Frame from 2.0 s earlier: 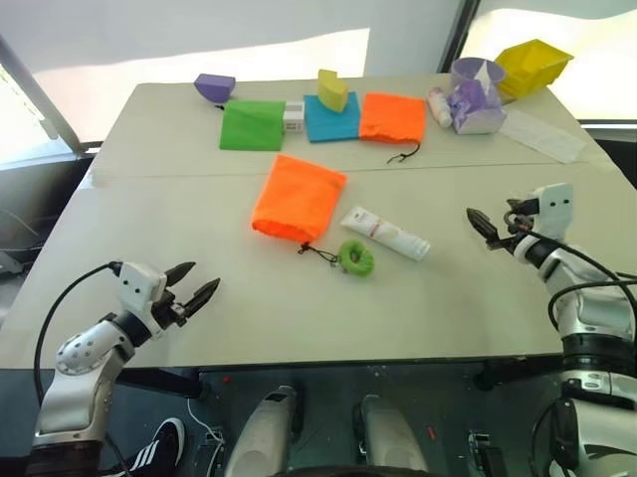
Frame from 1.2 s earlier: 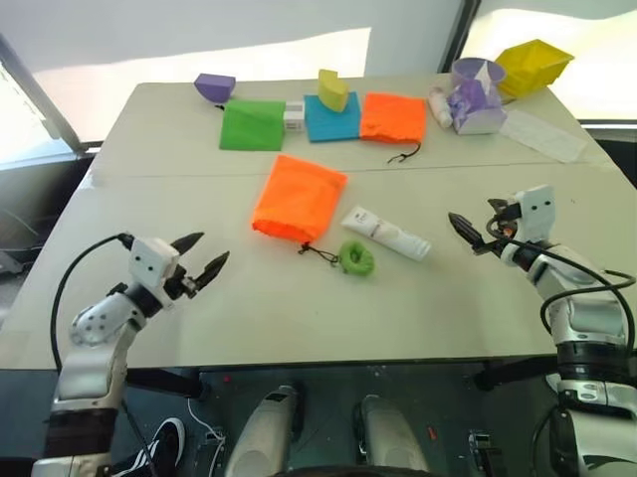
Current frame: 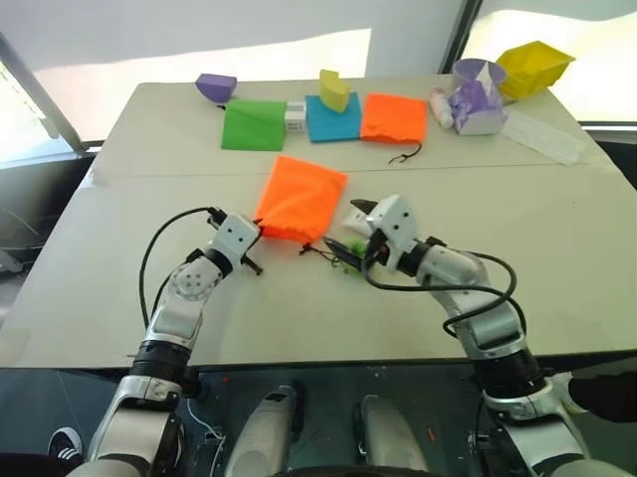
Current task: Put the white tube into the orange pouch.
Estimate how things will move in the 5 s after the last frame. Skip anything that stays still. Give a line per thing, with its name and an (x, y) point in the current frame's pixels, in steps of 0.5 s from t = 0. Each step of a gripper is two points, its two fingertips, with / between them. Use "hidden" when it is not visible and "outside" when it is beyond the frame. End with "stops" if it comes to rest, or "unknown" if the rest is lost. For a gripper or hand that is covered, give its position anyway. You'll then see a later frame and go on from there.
orange drawstring pouch: (300, 200) (298, 200) (298, 201) (292, 214) (294, 217) (296, 218) (294, 220) (295, 220) (297, 220) (301, 234) (313, 236)
white tube: (386, 234) (386, 234) (386, 234) (386, 234) (386, 234) (386, 234) (386, 234) (386, 234) (386, 234) (360, 279) (384, 247)
green plush ring: (356, 257) (356, 257) (356, 257) (356, 257) (356, 257) (356, 257) (356, 257) (356, 257) (356, 257) (351, 263) (349, 269)
left gripper: (263, 219)/(265, 227) (263, 225)/(266, 232) (265, 231)/(270, 236) (295, 249)/(300, 251) (298, 251)/(302, 254) (296, 250)/(300, 252) (297, 251)/(302, 253) (297, 252)/(302, 253) (298, 252)/(303, 254) (290, 255)/(293, 260) (298, 251)/(303, 253)
right gripper: (350, 202)/(323, 238) (326, 207)/(309, 237) (311, 216)/(309, 236) (327, 215)/(327, 240) (358, 225)/(353, 242) (403, 224)/(390, 242) (426, 230)/(409, 249) (422, 234)/(406, 253) (418, 238)/(402, 257) (400, 281)/(386, 307) (418, 249)/(402, 271)

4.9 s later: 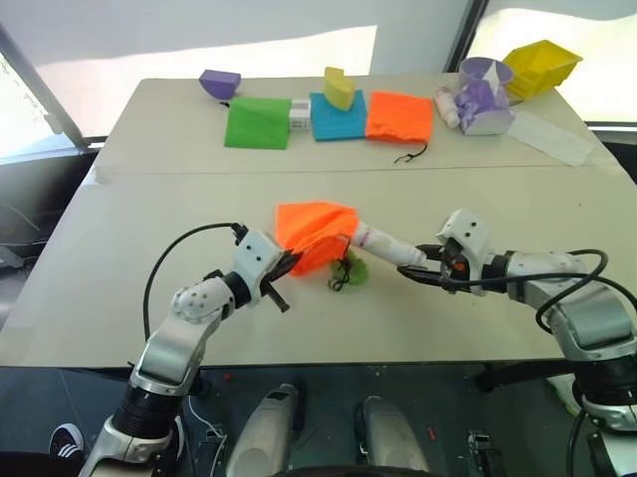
orange drawstring pouch: (313, 236) (314, 233) (315, 233) (315, 233) (315, 233) (314, 233) (309, 233) (301, 231) (293, 229) (291, 232) (292, 235)
white tube: (380, 244) (399, 255) (399, 264) (367, 288) (359, 295) (349, 273) (329, 255) (316, 249) (304, 244) (298, 246) (296, 248)
left gripper: (299, 250)/(304, 252) (294, 255)/(299, 257) (293, 257)/(297, 259) (296, 256)/(300, 258) (295, 255)/(299, 257) (297, 256)/(301, 258) (297, 259)/(301, 260) (295, 259)/(299, 261) (294, 259)/(298, 261) (283, 261)/(287, 263) (273, 264)/(277, 266)
right gripper: (413, 247)/(396, 268) (440, 257)/(426, 282) (442, 265)/(430, 293) (411, 289)/(398, 318) (401, 295)/(387, 324) (382, 279)/(366, 300) (352, 266)/(334, 279) (335, 258)/(317, 270) (318, 250)/(301, 260) (327, 259)/(311, 279) (352, 273)/(338, 309)

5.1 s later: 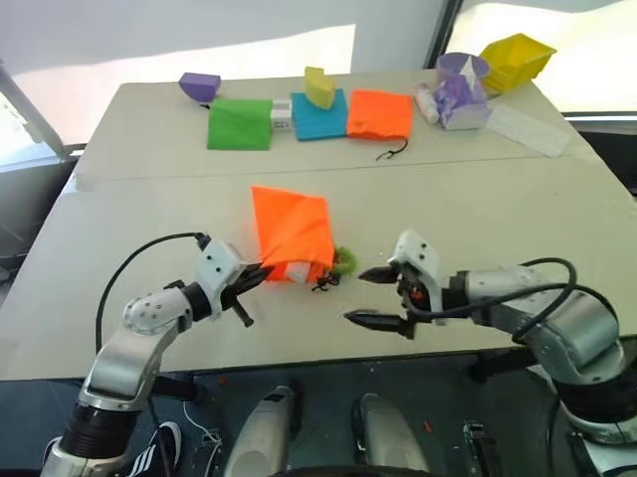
green plush ring: (340, 261) (335, 262) (338, 259) (353, 269) (368, 279) (375, 272) (374, 254) (373, 240) (373, 234) (376, 218) (381, 208)
left gripper: (271, 264)/(275, 266) (261, 273)/(266, 276) (261, 273)/(266, 275) (263, 276)/(268, 278) (265, 278)/(269, 280) (288, 269)/(293, 280) (324, 251)/(332, 276) (353, 249)/(360, 279) (369, 261)/(372, 271) (365, 258)/(367, 262) (358, 253)/(364, 264)
right gripper: (357, 276)/(343, 315) (362, 234)/(337, 260) (351, 252)/(333, 270) (369, 267)/(354, 283) (386, 282)/(374, 295) (394, 277)/(383, 288) (393, 260)/(382, 270) (394, 246)/(382, 256) (393, 241)/(381, 252) (393, 226)/(382, 236) (398, 217)/(387, 225)

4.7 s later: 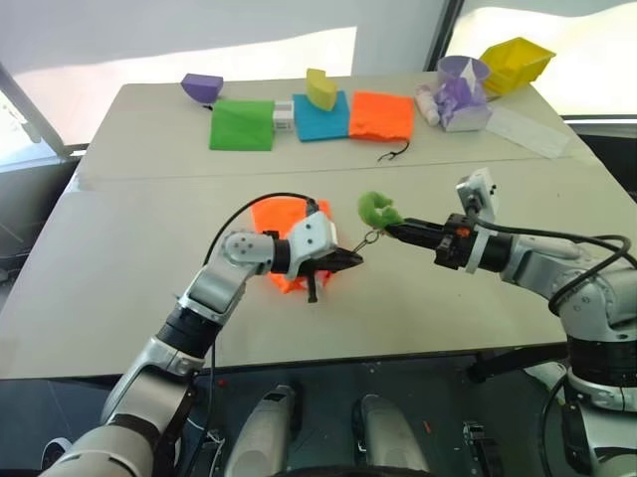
green plush ring: (378, 211) (383, 206) (383, 203) (381, 201) (386, 194) (386, 193) (402, 164) (424, 133) (437, 120) (434, 137) (398, 222)
left gripper: (361, 256)/(363, 260) (356, 250)/(364, 266) (362, 254)/(369, 267) (373, 261)/(375, 265) (371, 251)/(374, 259) (370, 250)/(375, 261) (358, 257)/(361, 270) (344, 260)/(346, 273) (335, 260)/(338, 272) (332, 253)/(338, 271) (318, 219)/(338, 255)
right gripper: (395, 220)/(384, 229) (400, 215)/(389, 223) (400, 212)/(389, 221) (398, 210)/(387, 219) (403, 204)/(392, 212) (403, 203)/(392, 211) (417, 176)/(407, 184) (436, 148)/(427, 155) (447, 137)/(439, 143) (445, 149)/(434, 157) (420, 211)/(399, 230)

